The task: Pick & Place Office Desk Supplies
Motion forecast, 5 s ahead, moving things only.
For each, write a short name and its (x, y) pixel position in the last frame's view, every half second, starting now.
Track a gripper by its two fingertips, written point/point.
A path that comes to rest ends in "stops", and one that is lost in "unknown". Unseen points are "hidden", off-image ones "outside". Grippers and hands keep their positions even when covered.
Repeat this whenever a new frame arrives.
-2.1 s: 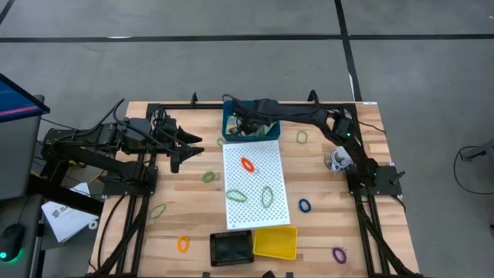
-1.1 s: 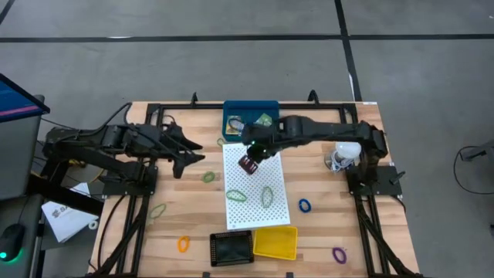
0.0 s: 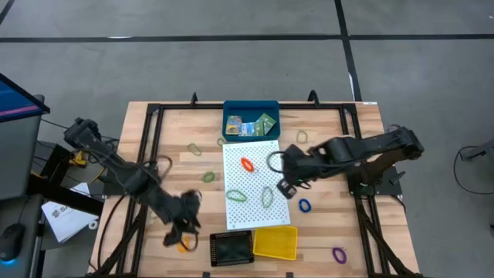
green rubber band: (236, 196) (237, 194) (237, 191) (237, 188) stops
robot's left gripper: (201, 230)/(200, 235) (233, 242)/(233, 242) (238, 233)/(238, 233) (239, 224)/(239, 224) (239, 228)/(239, 228) (217, 244)/(217, 244) (206, 265)/(206, 265) (210, 275)/(210, 275) (220, 265)/(220, 265) (226, 260)/(226, 260) (230, 263)/(230, 263)
robot's right gripper: (287, 176)/(287, 176) (298, 179)/(298, 179) (303, 182)/(303, 182) (304, 181)/(304, 181) (304, 182)/(304, 182) (304, 182)/(304, 182) (305, 183)/(305, 183) (305, 184)/(305, 184) (307, 186)/(307, 186) (308, 187)/(308, 187) (311, 188)/(311, 188)

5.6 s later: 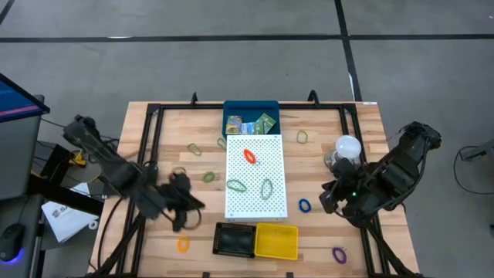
robot's left gripper: (205, 204)/(205, 204) (189, 159)/(189, 159) (182, 140)/(182, 140) (188, 140)/(188, 140) (203, 144)/(203, 144) (213, 143)/(213, 143) (214, 142)/(214, 142) (214, 143)/(214, 143) (215, 142)/(215, 142) (215, 146)/(215, 146) (213, 153)/(213, 153)
robot's right gripper: (322, 186)/(322, 186) (319, 197)/(319, 197) (334, 218)/(334, 218) (337, 252)/(337, 252) (341, 251)/(349, 247) (339, 246)/(348, 240) (340, 248)/(345, 242) (340, 258)/(345, 251) (340, 249)/(342, 247) (333, 238)/(333, 238) (310, 216)/(310, 216)

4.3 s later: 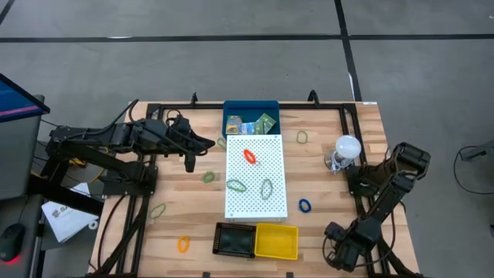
purple hair tie: hidden hidden (288, 219) hidden hidden hidden hidden (283, 239) stops
robot's left gripper: (215, 142)/(215, 142) (215, 149)/(215, 149) (210, 157)/(210, 157) (210, 158)/(210, 158) (208, 162)/(208, 162) (207, 163)/(207, 163) (207, 163)/(207, 163) (210, 158)/(210, 158) stops
robot's right gripper: (339, 246)/(340, 246) (321, 226)/(321, 226) (296, 204)/(296, 204) (290, 232)/(290, 232) (284, 240)/(284, 240) (287, 241)/(288, 241) (288, 238)/(293, 234) (318, 207)/(328, 207) (309, 205)/(319, 205) (309, 206)/(316, 206) (309, 211)/(316, 211)

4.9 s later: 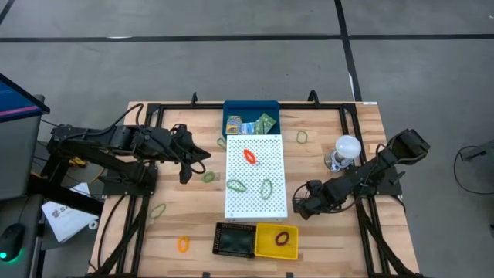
blue hair tie: hidden hidden hidden (290, 235) (282, 240) (283, 245) stops
robot's right gripper: (308, 211)/(315, 210) (314, 207)/(314, 207) (314, 221)/(314, 221) (293, 236)/(293, 236) (287, 240)/(287, 240) (284, 241)/(287, 238) (279, 212)/(282, 209) (260, 168)/(261, 162) (255, 170)/(255, 165) (254, 167)/(254, 161) (252, 162)/(253, 156)

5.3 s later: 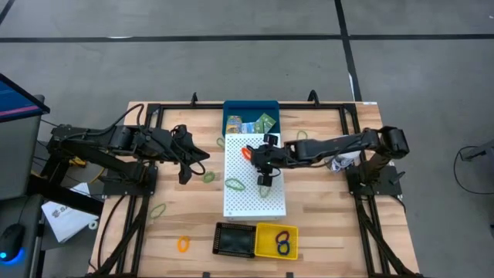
red-orange hair tie: (248, 154) (247, 154) (246, 153) (254, 164) (268, 192) (278, 225) (280, 240) (280, 242) (281, 245) stops
robot's left gripper: (210, 155)/(210, 155) (210, 155)/(210, 155) (210, 155)/(210, 155) (211, 154)/(211, 154) (211, 153)/(211, 153) (211, 153)/(211, 153) (211, 153)/(211, 153) (211, 153)/(211, 153) (211, 153)/(211, 153) (197, 176)/(197, 176) (185, 212)/(185, 212)
robot's right gripper: (253, 163)/(254, 157) (253, 162)/(253, 161) (253, 160)/(253, 160) (259, 154)/(259, 154) (277, 191)/(277, 191) (285, 232)/(285, 232) (285, 243)/(285, 243) (285, 243)/(286, 242) (283, 244)/(287, 240) stops

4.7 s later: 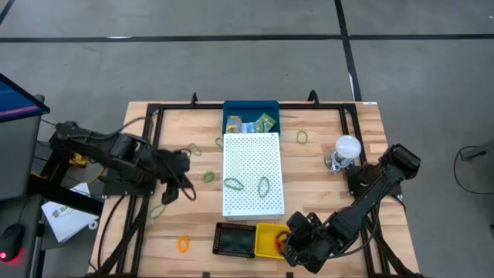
yellow-orange hair tie: (183, 244) (183, 244) (183, 244) (182, 245) (181, 246) (179, 247) (180, 245) (182, 243) (205, 226) (233, 206) (261, 186)
robot's left gripper: (192, 188)/(192, 188) (184, 226)/(184, 226) (178, 230)/(177, 235) (186, 233)/(185, 241) (187, 236)/(187, 242) (182, 241)/(181, 245) (180, 243)/(180, 243) (184, 241)/(184, 241) (194, 216)/(194, 216) (214, 176)/(214, 176) (262, 182)/(262, 182)
robot's right gripper: (284, 241)/(287, 237) (285, 242)/(288, 238) (285, 242)/(288, 238) (285, 242)/(289, 237) (288, 243)/(291, 239) (288, 243)/(291, 239) (287, 243)/(290, 238) (288, 241)/(291, 236) (291, 237)/(295, 233) (297, 232)/(300, 227) (307, 228)/(310, 223)

